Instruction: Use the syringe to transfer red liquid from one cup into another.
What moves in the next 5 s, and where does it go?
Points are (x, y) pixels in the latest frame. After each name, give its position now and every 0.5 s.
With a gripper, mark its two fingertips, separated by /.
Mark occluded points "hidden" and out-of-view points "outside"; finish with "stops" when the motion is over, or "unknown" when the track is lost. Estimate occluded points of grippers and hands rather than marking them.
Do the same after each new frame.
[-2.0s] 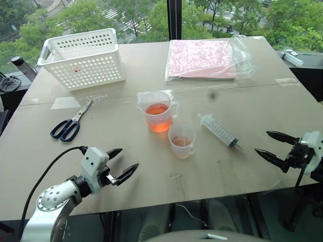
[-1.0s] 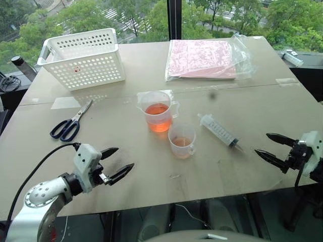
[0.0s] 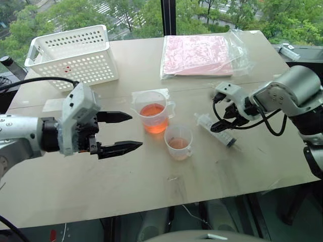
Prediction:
clear plastic syringe: (217, 131) (216, 131) (213, 127) (199, 88) (160, 43) (130, 65) (130, 85) (136, 84) (132, 90) (135, 89) (138, 88)
left gripper: (133, 117)/(143, 143) (136, 115)/(147, 143) (138, 113)/(150, 141) (120, 66)/(137, 87) (92, 0)/(116, 7) (91, 10)/(116, 16) (94, 33)/(119, 46) (101, 51)/(122, 67) (113, 52)/(124, 62) (120, 58)/(127, 62) (123, 55)/(130, 59)
right gripper: (223, 117)/(210, 130) (208, 121)/(196, 131) (207, 118)/(197, 124) (194, 75)/(184, 83) (158, 23)/(145, 35) (130, 47)/(114, 59) (129, 69)/(115, 82) (135, 67)/(121, 79) (131, 74)/(118, 86) (135, 74)/(122, 86) (137, 72)/(124, 83)

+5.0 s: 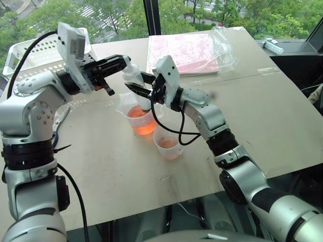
clear plastic syringe: (138, 88) (139, 88) (138, 87) (133, 90) (138, 76) (144, 58) (171, 97) (166, 103) (167, 105) (168, 107) (170, 106)
left gripper: (123, 55)/(130, 59) (124, 54)/(131, 58) (122, 53)/(129, 57) (109, 62)/(119, 73) (107, 47)/(115, 58) (105, 29)/(112, 40) (153, 53)/(158, 68) (160, 57)/(164, 72) (163, 65)/(164, 76) (165, 70)/(167, 82) (167, 70)/(172, 86)
right gripper: (137, 72)/(124, 83) (139, 75)/(127, 86) (139, 76)/(126, 88) (134, 79)/(122, 92) (141, 61)/(125, 73) (150, 39)/(129, 52) (174, 86)/(158, 100) (168, 90)/(154, 105) (169, 91)/(155, 106) (171, 91)/(157, 106) (173, 90)/(158, 103)

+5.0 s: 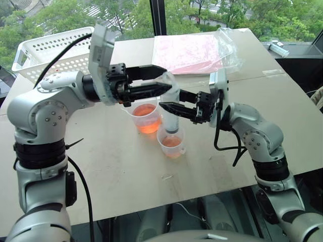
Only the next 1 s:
clear plastic syringe: (170, 106) (183, 87) (236, 126)
left gripper: (167, 70)/(172, 86) (124, 30)/(129, 45) (90, 113)/(100, 125)
right gripper: (173, 90)/(158, 103) (190, 71)/(172, 82) (234, 110)/(223, 119)

